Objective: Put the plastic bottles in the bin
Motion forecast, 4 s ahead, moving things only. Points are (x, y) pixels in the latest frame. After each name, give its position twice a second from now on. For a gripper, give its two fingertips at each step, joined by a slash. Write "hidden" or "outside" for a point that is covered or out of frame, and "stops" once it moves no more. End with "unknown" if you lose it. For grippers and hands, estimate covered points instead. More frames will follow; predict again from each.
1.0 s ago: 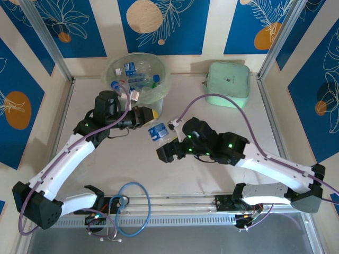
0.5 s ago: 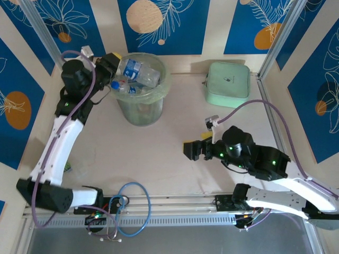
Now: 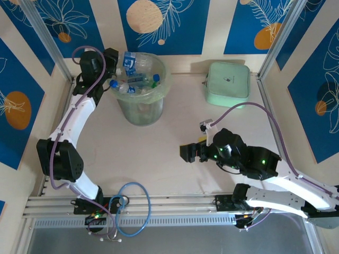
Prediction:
clear plastic bottle with blue label and white cap: (137, 63) (140, 66) stops
robot's left gripper: (116, 58)/(117, 52) (111, 60)/(115, 47) (135, 32)/(137, 29) (150, 53)/(152, 52) (149, 59)/(151, 58) (140, 45)/(147, 37) (80, 103)/(102, 97) (80, 133)/(100, 128) (94, 124)/(112, 123)
robot's right gripper: (181, 146)/(199, 139) (181, 145)/(198, 138) (180, 144)/(196, 138) (180, 144)/(197, 138) (182, 144)/(198, 138) (191, 139)/(210, 135) (225, 126)/(247, 132) (235, 132)/(254, 139) (223, 120)/(240, 123)

